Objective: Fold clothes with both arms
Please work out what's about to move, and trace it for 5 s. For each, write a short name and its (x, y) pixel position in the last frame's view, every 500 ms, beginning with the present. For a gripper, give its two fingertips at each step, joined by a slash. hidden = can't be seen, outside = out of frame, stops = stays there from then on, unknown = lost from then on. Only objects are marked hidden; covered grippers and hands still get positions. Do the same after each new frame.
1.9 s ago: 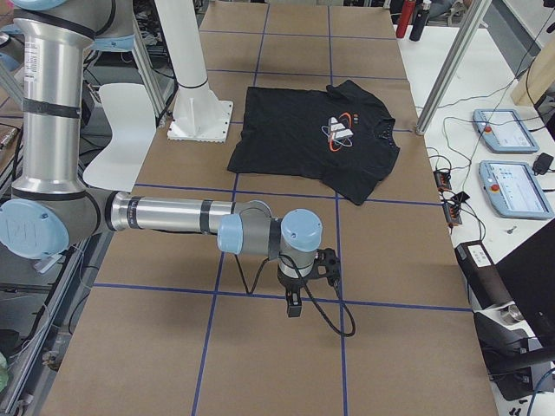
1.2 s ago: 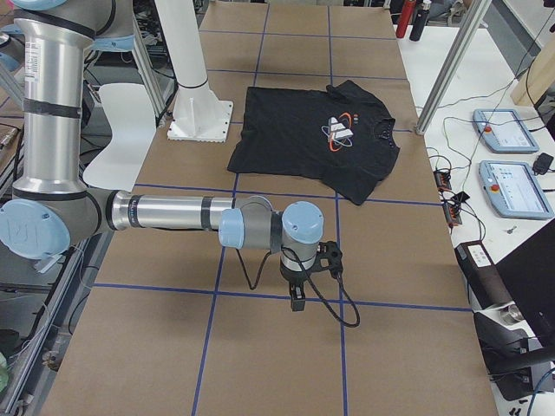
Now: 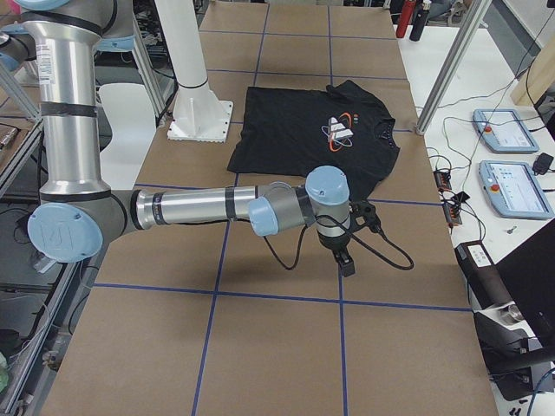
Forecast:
robot's left gripper: outside outside (348, 13)/(345, 20) (358, 46)/(359, 53) (359, 69)/(360, 76) (357, 74)/(356, 83) (356, 75)/(354, 83) (353, 76)/(352, 83) (350, 77)/(348, 83) stops
robot's right gripper: (332, 244)/(346, 271) (341, 215)/(353, 240) (348, 193)/(356, 216) (353, 183)/(358, 205) stops

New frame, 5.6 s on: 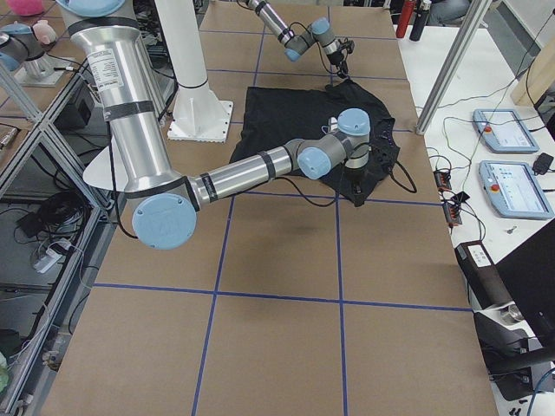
robot's left gripper: (349, 83)/(348, 85) (349, 82)/(349, 82) (351, 80)/(351, 80) (351, 98)/(351, 98) (346, 107)/(346, 108) (346, 100)/(347, 105) (344, 94)/(346, 100) stops
robot's right gripper: (353, 183)/(358, 205) (353, 183)/(358, 205) (353, 183)/(358, 205) (353, 183)/(358, 205) (353, 183)/(358, 204) (358, 180)/(364, 201) (365, 178)/(369, 199) (363, 186)/(366, 205) (361, 195)/(363, 208) (360, 199)/(362, 207) (361, 200)/(362, 200)

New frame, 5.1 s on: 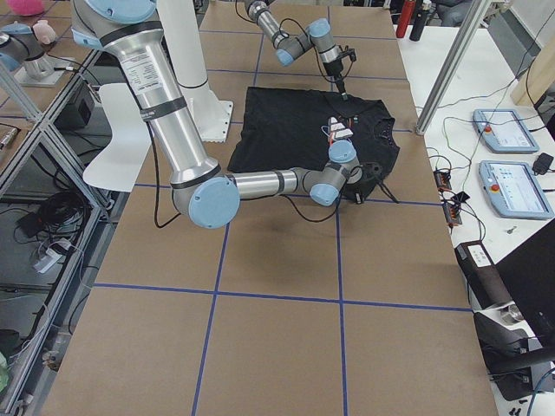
robot's left gripper: (344, 93)/(345, 100) (347, 87)/(347, 95) (347, 82)/(346, 90) (347, 81)/(346, 89) (347, 81)/(346, 89) (347, 80)/(346, 88) (338, 72)/(337, 79) (316, 71)/(316, 77) (283, 76)/(283, 81) (259, 80)/(259, 87) (254, 83)/(254, 91)
robot's right gripper: (362, 199)/(362, 199) (368, 179)/(368, 179) (366, 152)/(366, 152) (363, 135)/(363, 135) (365, 132)/(365, 132) (363, 125)/(363, 134) (349, 124)/(348, 140) (316, 142)/(315, 160) (286, 147)/(283, 164) (269, 144)/(265, 162) (268, 143)/(264, 160)

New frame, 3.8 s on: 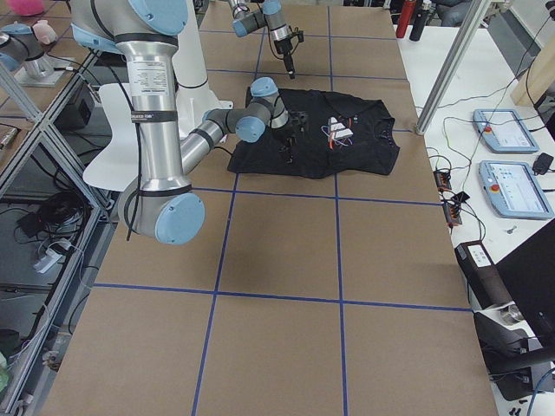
robot's left gripper: (293, 75)/(293, 80) (265, 79)/(265, 86) (254, 82)/(254, 90) (254, 85)/(254, 93) (253, 87)/(252, 93) (250, 89)/(249, 94) (249, 90)/(249, 92) stops
robot's right gripper: (295, 147)/(293, 164) (271, 145)/(268, 162) (268, 143)/(264, 160) (268, 143)/(264, 160) (268, 143)/(264, 160) (267, 143)/(264, 160) (267, 143)/(263, 160) (264, 142)/(261, 159) (254, 141)/(250, 158) (242, 150)/(238, 166) (237, 155)/(235, 164)

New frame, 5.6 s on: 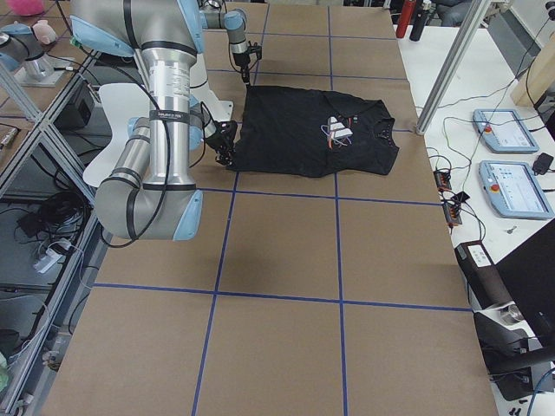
robot's left gripper: (249, 89)/(249, 90) (249, 89)/(249, 89) (249, 89)/(249, 89) (246, 82)/(246, 82) (250, 73)/(250, 73) (250, 75)/(250, 75) stops
robot's right gripper: (236, 158)/(234, 166) (236, 160)/(235, 165) (236, 162)/(236, 162) (238, 151)/(238, 151) (241, 155)/(241, 155) (241, 160)/(240, 163) (241, 153)/(238, 166) (237, 156)/(233, 172) (234, 158)/(231, 171) (233, 161)/(231, 170) (232, 165)/(232, 166)

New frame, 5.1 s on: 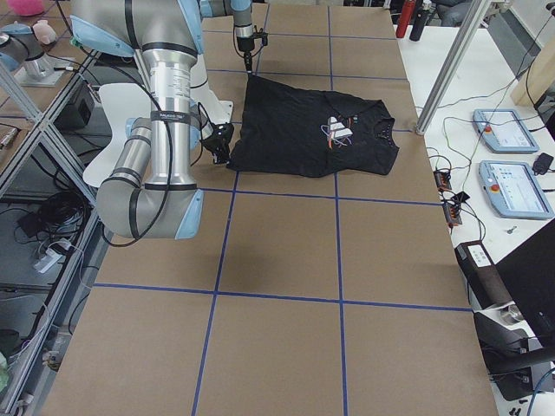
black printed T-shirt: (312, 131) (307, 130) (301, 129) (298, 128) (303, 129) (308, 130) (315, 132) (322, 133) (327, 134) (331, 134) (333, 135)
robot's left gripper: (250, 79)/(250, 79) (250, 78)/(250, 78) (247, 73)/(247, 73) (239, 60)/(239, 60) (254, 61)/(254, 62) (292, 62)/(292, 62) (320, 67)/(321, 67) (339, 68)/(339, 68) (352, 79)/(352, 79) (365, 82)/(365, 82) (367, 88)/(367, 88)
robot's right gripper: (232, 165)/(232, 165) (232, 158)/(232, 159) (227, 134)/(227, 134) (213, 118)/(213, 118) (227, 114)/(227, 114) (252, 115)/(252, 115) (289, 122)/(289, 122) (323, 128)/(323, 129) (351, 139)/(350, 139) (371, 151)/(371, 151) (376, 165)/(376, 166)

